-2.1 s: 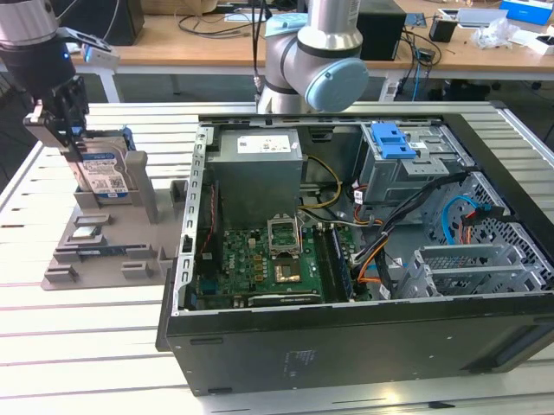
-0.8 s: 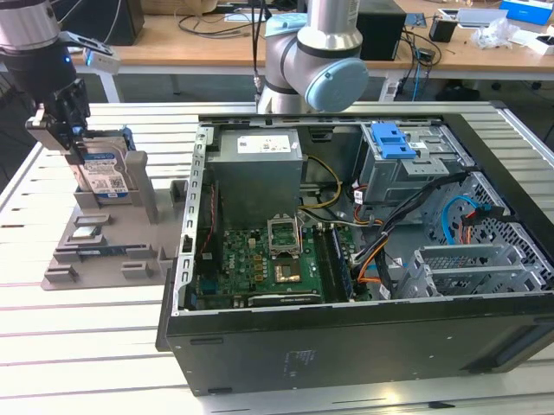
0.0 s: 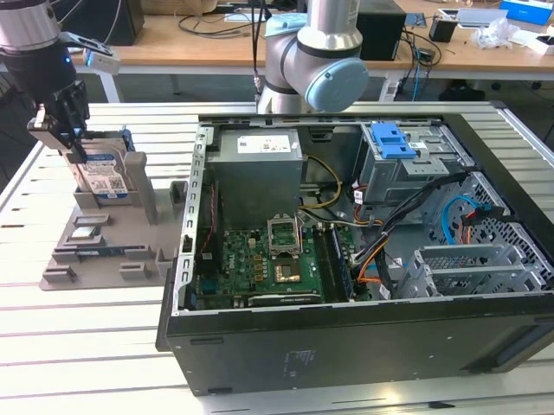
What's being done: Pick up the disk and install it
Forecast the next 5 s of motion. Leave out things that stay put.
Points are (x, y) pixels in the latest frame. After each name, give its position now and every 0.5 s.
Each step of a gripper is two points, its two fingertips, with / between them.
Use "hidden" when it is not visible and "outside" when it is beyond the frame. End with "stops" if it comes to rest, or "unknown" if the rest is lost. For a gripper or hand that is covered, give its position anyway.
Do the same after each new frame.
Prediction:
hard disk in blue caddy: (102, 169) (102, 169) (102, 169) (102, 168) (101, 166) (100, 161) (97, 156) (96, 151) (94, 147) (92, 142) (89, 137)
black two-finger gripper: (79, 163)/(82, 153) (79, 163)/(82, 153) (79, 163)/(82, 153) (79, 162)/(82, 153) (77, 160)/(81, 151) (74, 155)/(78, 145) (71, 149)/(75, 139) (69, 144)/(73, 134) (66, 139)/(71, 130) (63, 134)/(68, 124) (60, 128)/(65, 119)

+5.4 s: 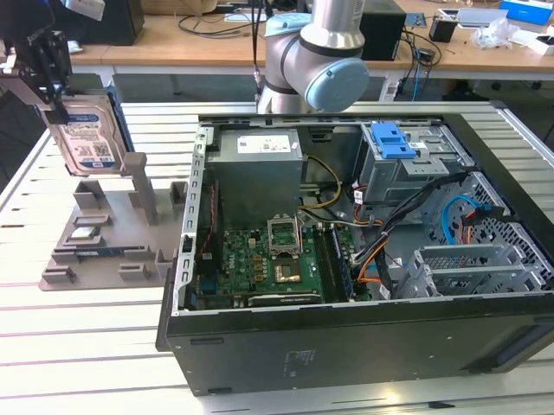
hard disk in blue caddy: (87, 133) (85, 127) (83, 121) (81, 115) (78, 109) (76, 102) (73, 96) (70, 89) (68, 82) (59, 60) (56, 45)
black two-finger gripper: (58, 124)/(62, 114) (55, 117)/(59, 108) (52, 111)/(56, 101) (49, 104)/(53, 95) (45, 97)/(50, 88) (42, 90)/(46, 81) (38, 82)/(43, 73) (34, 75)/(39, 66) (30, 69)/(36, 61) (17, 43)/(23, 35) (10, 25)/(17, 18)

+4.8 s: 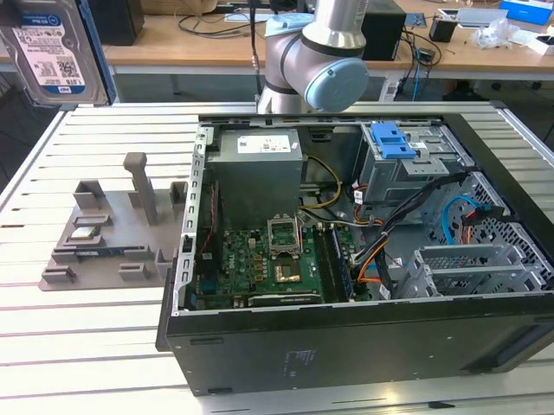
hard disk in blue caddy: (55, 47) (59, 44) (63, 41) (75, 39) (99, 39) (122, 40) (145, 40) (176, 41) (207, 42) (229, 44) (250, 46)
black two-finger gripper: (9, 27)/(16, 20) (13, 23)/(20, 16) (17, 19)/(24, 12) (31, 16)/(37, 10) (58, 16)/(64, 10) (85, 16)/(90, 10) (113, 16)/(116, 10) (146, 18)/(149, 11) (179, 19)/(181, 12) (203, 21)/(204, 14) (225, 22)/(225, 15)

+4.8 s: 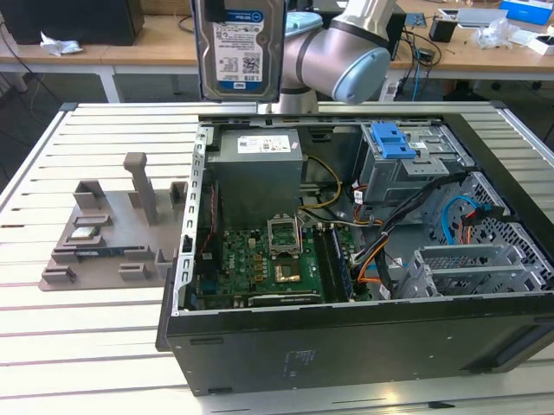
hard disk in blue caddy: (241, 45) (263, 47) (279, 49) (287, 54) (298, 59) (310, 64) (319, 70) (327, 78) (333, 88) (339, 99) (346, 108)
black two-finger gripper: (216, 22)/(216, 15) (238, 23)/(239, 16) (256, 26)/(256, 19) (265, 31)/(265, 23) (276, 37)/(275, 28) (288, 42)/(287, 34) (296, 49)/(294, 40) (303, 57)/(301, 48) (308, 69)/(306, 58) (314, 80)/(312, 69) (320, 90)/(318, 79)

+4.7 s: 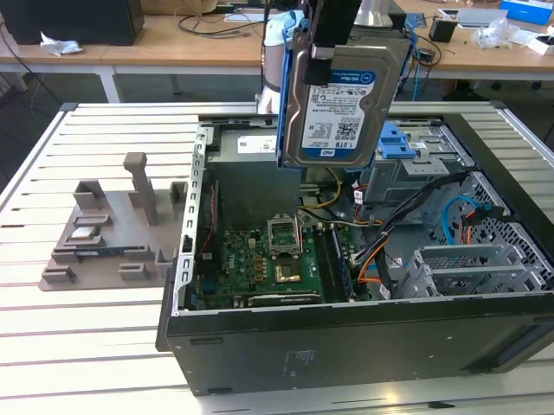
hard disk in blue caddy: (341, 103) (348, 112) (359, 125) (371, 139) (382, 144) (392, 149) (416, 156) (444, 164) (472, 171) (500, 179) (513, 181)
black two-finger gripper: (316, 85)/(314, 73) (323, 94)/(320, 82) (333, 108)/(330, 95) (345, 124)/(342, 111) (356, 132)/(351, 117) (366, 139)/(361, 124) (397, 148)/(391, 132) (434, 156)/(426, 140) (471, 165)/(462, 148) (507, 173)/(497, 156) (522, 174)/(511, 157)

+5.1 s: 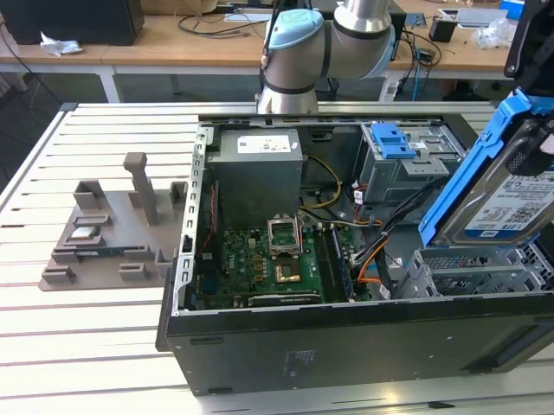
hard disk in blue caddy: (516, 182) (516, 182) (518, 186) (521, 195) (518, 203) (516, 207) (512, 210) (506, 217) (502, 222) (498, 228) (493, 233)
black two-finger gripper: (525, 175)/(514, 157) (525, 175)/(514, 157) (526, 180)/(516, 162) (529, 188)/(518, 170) (525, 197)/(515, 180) (522, 201)/(511, 184) (517, 204)/(507, 186) (511, 210)/(501, 193) (507, 216)/(498, 199) (504, 223)/(494, 205) (500, 229)/(491, 211)

